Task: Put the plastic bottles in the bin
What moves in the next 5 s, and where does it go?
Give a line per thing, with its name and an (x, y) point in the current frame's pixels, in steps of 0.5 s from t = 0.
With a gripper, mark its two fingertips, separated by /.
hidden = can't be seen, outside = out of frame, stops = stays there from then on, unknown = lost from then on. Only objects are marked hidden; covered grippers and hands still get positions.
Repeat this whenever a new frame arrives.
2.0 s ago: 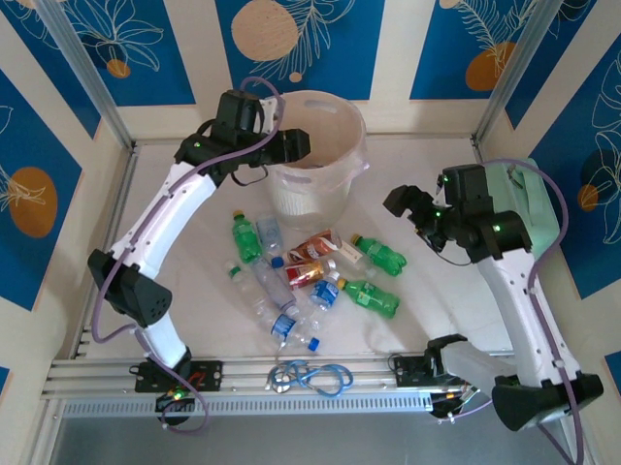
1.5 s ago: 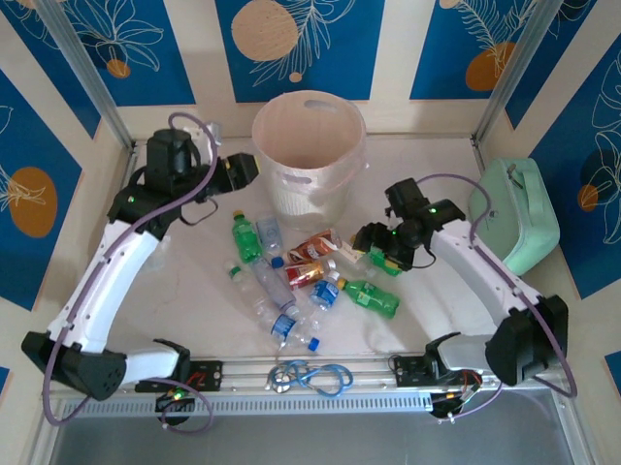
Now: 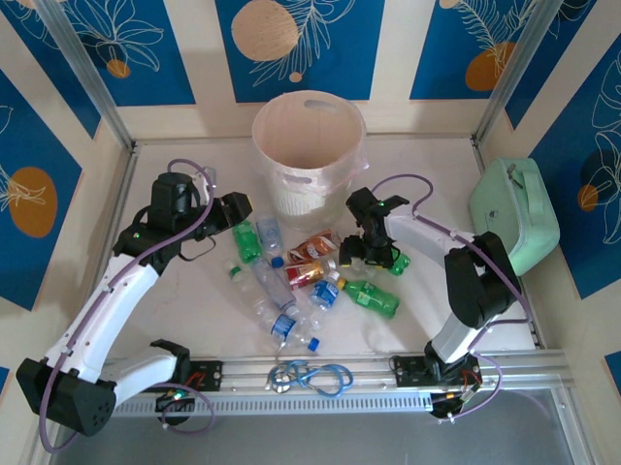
clear bottle with cream label: (353, 256) (360, 253) (366, 251) (373, 248) (380, 242) (389, 208) (374, 136) (327, 106) (311, 113) (305, 128) (308, 132)
green bottle with yellow cap: (385, 255) (397, 251) (408, 247) (419, 243) (428, 241) hidden (446, 233) hidden (447, 232) stops
robot's right gripper: (350, 265)/(377, 266) (355, 265)/(378, 268) (367, 271)/(391, 275) (359, 259)/(388, 262) (368, 258)/(387, 259) (381, 226)/(401, 230) (362, 155)/(383, 160) (310, 116)/(330, 120) (303, 134)/(322, 136) (297, 149)/(316, 149) (302, 153)/(322, 154)

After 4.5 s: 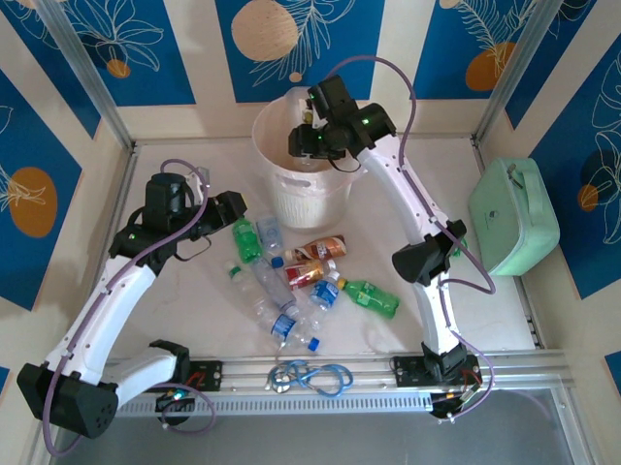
clear bottle with cream label: (305, 128) (308, 132) (310, 162) (309, 164) (309, 167) stops
green bottle with yellow cap: (447, 232) (447, 232) (447, 232) (447, 232) (446, 232) (445, 232) (445, 233) (441, 232) (433, 228) (442, 228) (426, 221)
robot's right gripper: (297, 149)/(317, 149) (301, 153)/(322, 154) (302, 156)/(328, 157) (306, 141)/(340, 143) (389, 161)/(426, 171) (429, 204)/(460, 222) (431, 212)/(462, 225) (421, 219)/(452, 231) (404, 224)/(433, 232) (405, 224)/(435, 233) (420, 217)/(450, 227)

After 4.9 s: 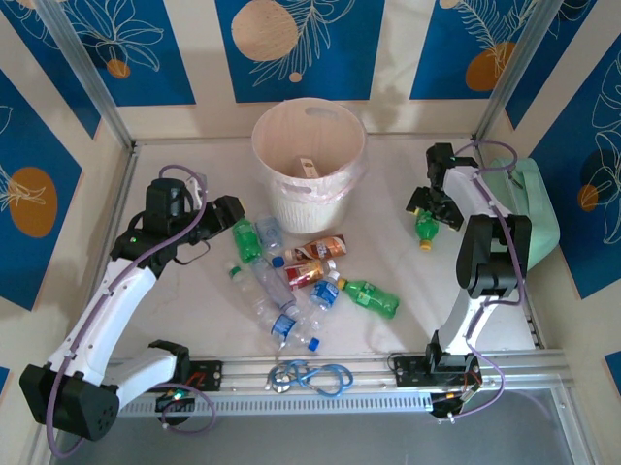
green bottle with yellow cap: (426, 222) (426, 220) (427, 218) (421, 214) (383, 193) (321, 196) (299, 195) (297, 190) (294, 165) (281, 108) (284, 138)
robot's left gripper: (227, 217)/(242, 207) (226, 217)/(241, 207) (226, 217)/(241, 207) (226, 217)/(241, 207) (228, 210)/(247, 196) (270, 169)/(280, 154) (294, 169)/(296, 156) (301, 161)/(297, 152) (293, 151)/(291, 141) (271, 88)/(277, 77) (276, 120)/(290, 108)
robot's right gripper: (420, 215)/(450, 226) (412, 223)/(439, 234) (414, 227)/(434, 235) (411, 223)/(429, 229) (370, 201)/(392, 203) (303, 219)/(321, 211) (283, 218)/(298, 211) (282, 207)/(295, 203) (290, 199)/(314, 195) (364, 208)/(395, 213) (387, 230)/(419, 245)

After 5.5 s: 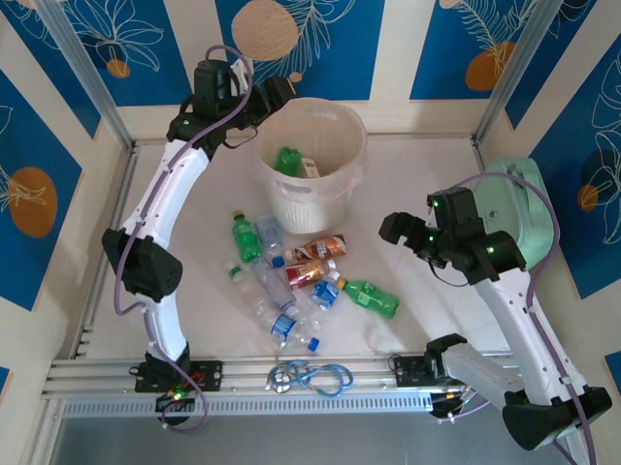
clear bottle with white cap and green band: (252, 294) (252, 294) (252, 294) (252, 294) (252, 294) (250, 292) (248, 288) (245, 255) (252, 202) (255, 178) (252, 174)
robot's left gripper: (276, 106)/(293, 92) (212, 152)/(236, 143) (211, 261)/(232, 250) (219, 276)/(239, 263) (221, 273)/(238, 261) (224, 276)/(240, 264) (226, 276)/(237, 268) (216, 241)/(224, 232) (240, 174)/(240, 165) (240, 148)/(235, 141) (240, 147)/(233, 141)
robot's right gripper: (388, 230)/(420, 245) (386, 235)/(418, 250) (379, 242)/(411, 256) (363, 251)/(397, 261) (350, 256)/(386, 261) (344, 259)/(381, 263) (344, 258)/(381, 263) (321, 250)/(354, 254) (286, 229)/(314, 235) (266, 208)/(287, 219) (258, 189)/(277, 201)

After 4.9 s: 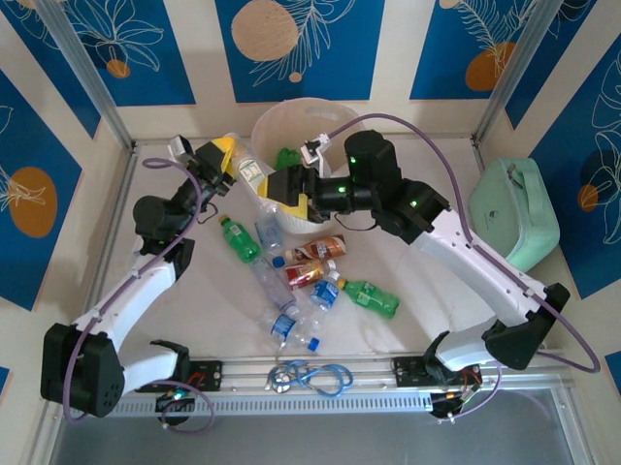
clear bottle with white cap and green band: (252, 174) (251, 174) (256, 168) (300, 117) (301, 138) (301, 167) stops
robot's left gripper: (239, 146)/(232, 140) (242, 146)/(234, 140) (250, 160)/(236, 141) (211, 185)/(229, 167) (206, 228)/(229, 212) (206, 243)/(229, 226) (201, 252)/(225, 236) (203, 257)/(225, 240) (205, 256)/(226, 239) (209, 255)/(228, 239) (212, 255)/(230, 240)
robot's right gripper: (260, 192)/(280, 204) (257, 189)/(271, 198) (265, 181)/(278, 190) (300, 131)/(316, 141) (299, 145)/(317, 150) (294, 142)/(324, 148) (286, 169)/(320, 167) (339, 258)/(374, 254) (359, 291)/(397, 292) stops

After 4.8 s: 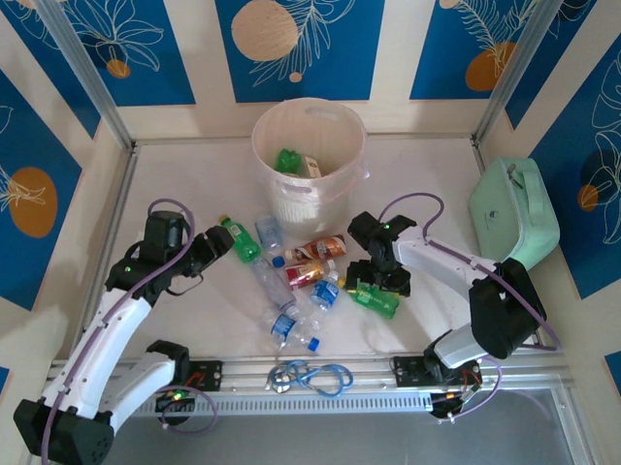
green bottle with yellow cap: (370, 297) (371, 300) (375, 302) (382, 302) (389, 303) (391, 299) (390, 293) (355, 267) (328, 235) (324, 210) (324, 186)
robot's left gripper: (211, 255)/(230, 239) (213, 254)/(231, 239) (214, 255)/(231, 240) (214, 255)/(232, 239) (214, 254)/(232, 238) (214, 253)/(231, 238) (213, 254)/(230, 238) (221, 239)/(236, 224) (236, 212)/(243, 200) (225, 237)/(238, 223) (213, 249)/(233, 233)
robot's right gripper: (358, 290)/(395, 293) (361, 287)/(396, 294) (358, 298)/(394, 302) (364, 300)/(400, 304) (377, 300)/(413, 308) (381, 296)/(407, 306) (381, 292)/(401, 299) (341, 258)/(363, 258) (310, 229)/(329, 230) (316, 128)/(335, 135) (308, 116)/(328, 124)

